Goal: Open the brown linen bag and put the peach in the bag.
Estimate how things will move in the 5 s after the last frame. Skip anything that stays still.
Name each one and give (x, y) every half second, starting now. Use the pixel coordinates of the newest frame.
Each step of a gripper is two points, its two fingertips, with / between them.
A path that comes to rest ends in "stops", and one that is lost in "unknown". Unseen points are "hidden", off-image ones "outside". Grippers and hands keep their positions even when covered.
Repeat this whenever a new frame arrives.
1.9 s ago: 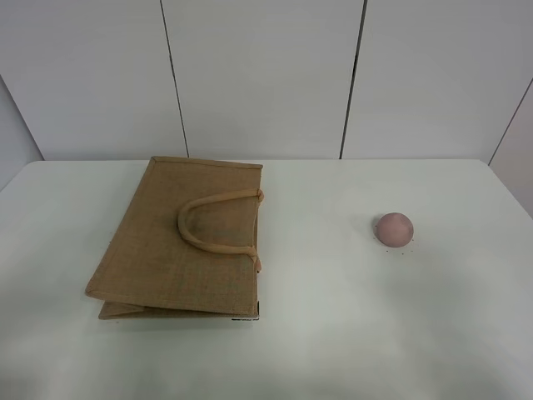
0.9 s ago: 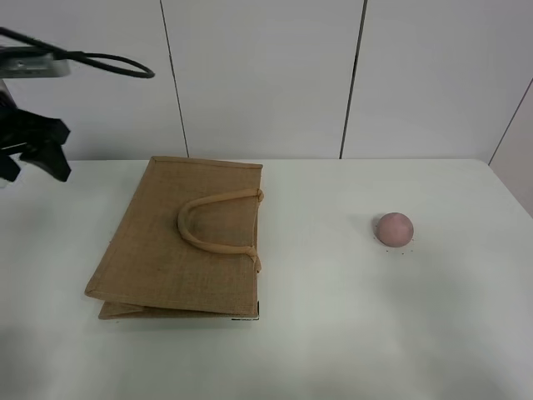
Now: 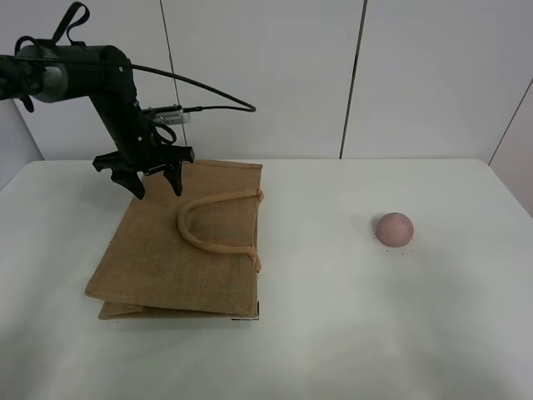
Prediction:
brown linen bag: (185, 239) (185, 239) (186, 241) (185, 242) (186, 236) (190, 229) (193, 222) (196, 219) stops
left gripper: (141, 198)/(179, 196) (160, 218)/(196, 217) (164, 233)/(197, 234) (180, 233)/(189, 234) (171, 166)/(178, 167) (161, 122)/(168, 123) (151, 81)/(159, 82) (147, 61)/(156, 62) stops
right gripper: outside outside outside outside outside outside outside outside (418, 208)/(479, 203) (384, 222)/(434, 217) (381, 233)/(407, 229)

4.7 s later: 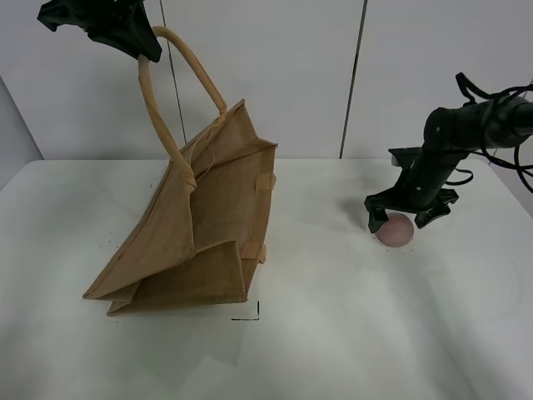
pink peach: (394, 229) (398, 232) (388, 162) (285, 144) (222, 193) (208, 209) (195, 222) stops
left gripper: (149, 61)/(157, 62) (149, 61)/(157, 62) (149, 61)/(157, 62) (141, 47)/(150, 47) stops
right gripper: (372, 233)/(419, 227) (388, 234)/(397, 230) (379, 165)/(386, 161) (275, 144)/(282, 140) (211, 191)/(218, 187) (197, 213)/(207, 207) (199, 224)/(224, 210) (246, 193)/(289, 170) (320, 168)/(364, 155) (378, 164)/(430, 154) (439, 183)/(493, 176)

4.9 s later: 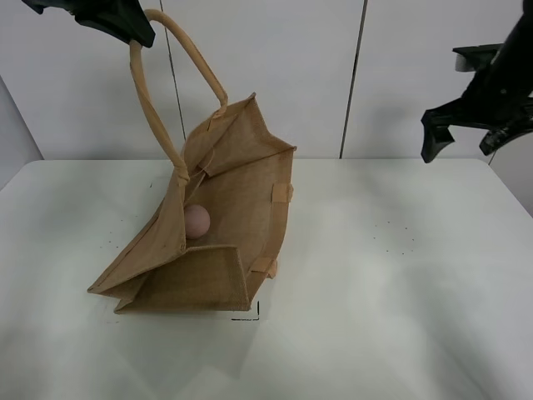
brown linen bag: (205, 217) (205, 217) (206, 217) (216, 233) (217, 243) (217, 249) stops
left gripper: (141, 47)/(150, 47) (141, 47)/(150, 47) (142, 50)/(151, 51) (160, 107)/(168, 108) (183, 163)/(192, 164) (193, 207)/(214, 206) (158, 199)/(195, 200) (94, 186)/(138, 188) (27, 197)/(82, 197) outside outside
right gripper: (426, 162)/(486, 154) (508, 292)/(531, 289) outside outside outside outside outside outside outside outside outside

